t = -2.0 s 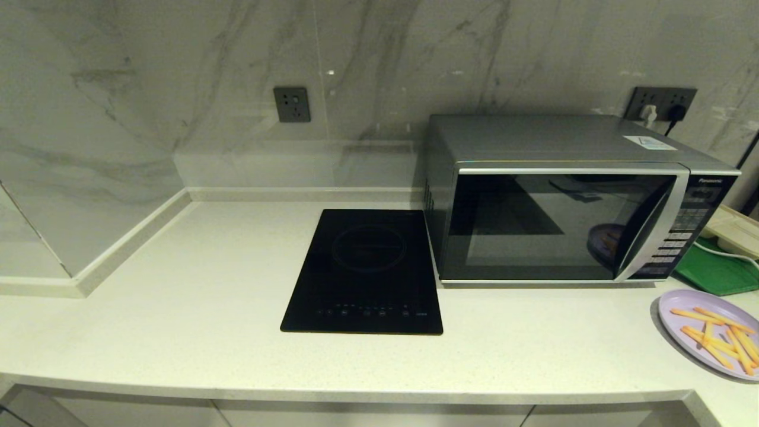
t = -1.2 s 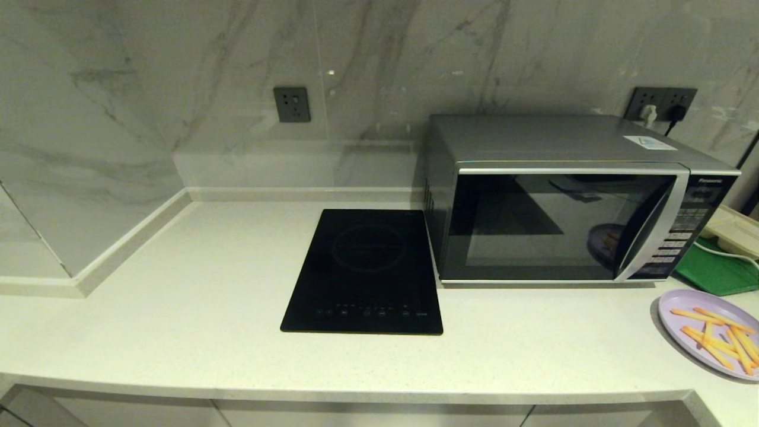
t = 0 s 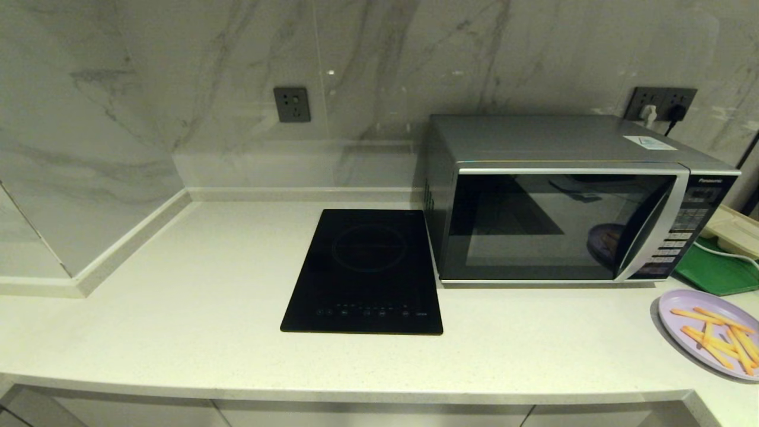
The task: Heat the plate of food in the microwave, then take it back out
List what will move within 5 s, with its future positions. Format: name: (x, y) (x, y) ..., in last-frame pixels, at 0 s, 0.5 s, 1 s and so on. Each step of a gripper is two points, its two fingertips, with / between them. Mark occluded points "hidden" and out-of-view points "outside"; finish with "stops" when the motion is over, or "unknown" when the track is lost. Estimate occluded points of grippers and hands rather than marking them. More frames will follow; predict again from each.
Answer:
robot's right gripper: outside outside outside (707, 227)/outside (648, 224)/(724, 225) (640, 226)/(712, 227) (653, 231)/(725, 233) (658, 229)/(729, 235) (662, 229)/(733, 239) (672, 233)/(746, 246) (676, 248)/(754, 263)

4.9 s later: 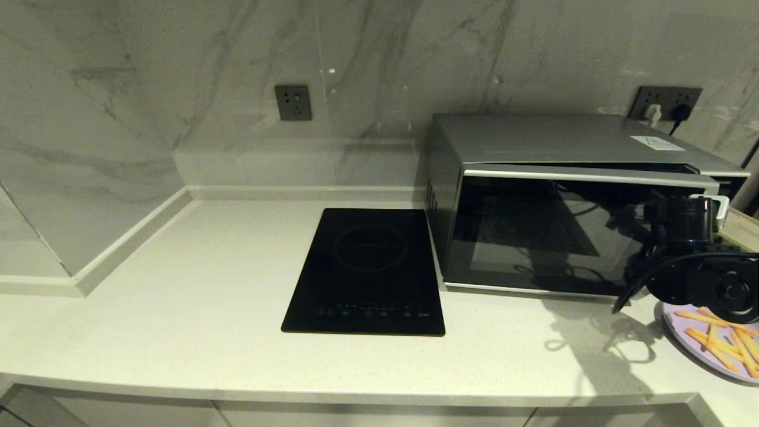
microwave door: (567, 234) (566, 234) (565, 234) (565, 234) (565, 234) (565, 234) (565, 234) (565, 234) (573, 252) (583, 275) (578, 309)
robot's right gripper: (679, 247)/(758, 262) (635, 237)/(704, 244) (684, 186)/(695, 188) (683, 138)/(684, 139) (665, 147)/(666, 148) (656, 155)/(658, 156) (641, 157)/(643, 158) (636, 158)/(637, 159) (651, 173)/(652, 174) (678, 200)/(679, 200) (718, 231)/(719, 232)

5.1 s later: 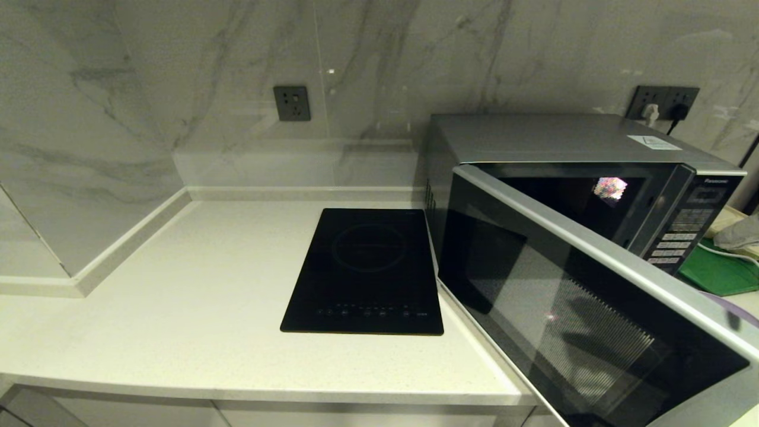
microwave door: (576, 314) (524, 324) (498, 323) (545, 323) (529, 323) (493, 323) (486, 323) (489, 323) stops
robot's right gripper: (722, 232)/(723, 233) outside (733, 307)/(734, 307) (672, 325)/(672, 324) (647, 359)/(647, 357) (635, 375)/(635, 374) (631, 346)/(632, 345) (632, 315)/(634, 315) (706, 281)/(745, 298) outside outside

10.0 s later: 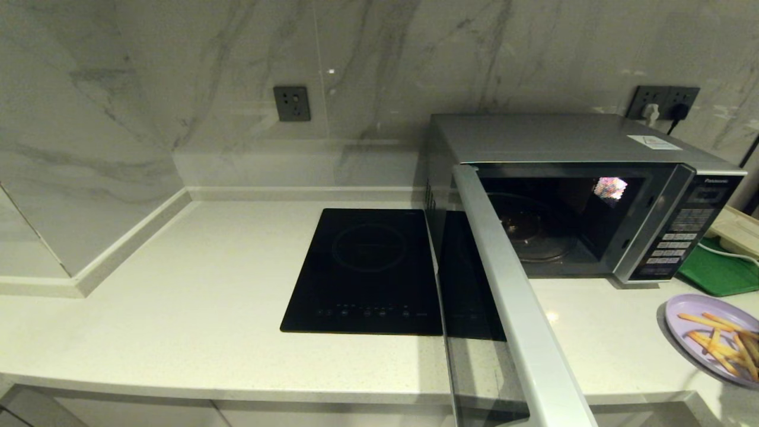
purple plate of fries: (726, 342) (726, 348) (715, 345) (702, 336) (660, 312) (617, 286) (575, 259) (543, 246) (530, 243) (525, 234) (523, 229)
robot's right gripper: outside outside outside outside (753, 356)/(754, 357) (683, 322)/(684, 323) (629, 283)/(630, 285) (587, 267)/(588, 269) (570, 264)/(571, 265) (564, 255)/(565, 256) (562, 249)/(563, 250)

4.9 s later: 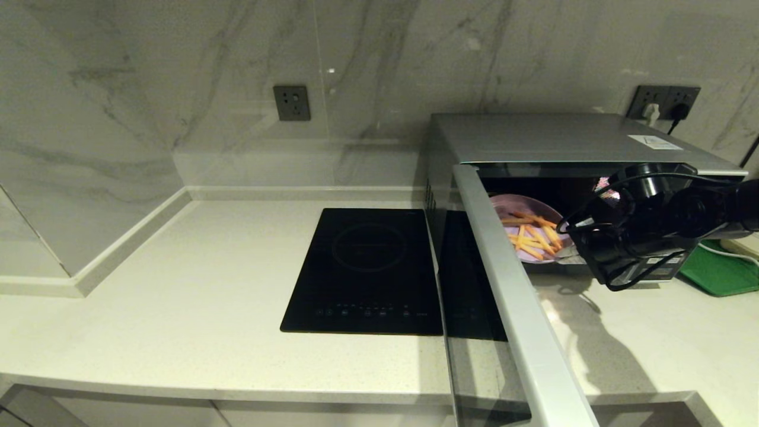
robot's right gripper: (562, 250)/(563, 251) (563, 248)/(563, 249) (561, 242)/(561, 243) (558, 242)/(559, 243) (556, 239)/(557, 240) (557, 241)/(557, 242) (556, 242)/(558, 244) (550, 226)/(566, 251) (553, 217)/(574, 249) (577, 253)/(579, 255) (623, 265)/(625, 266)

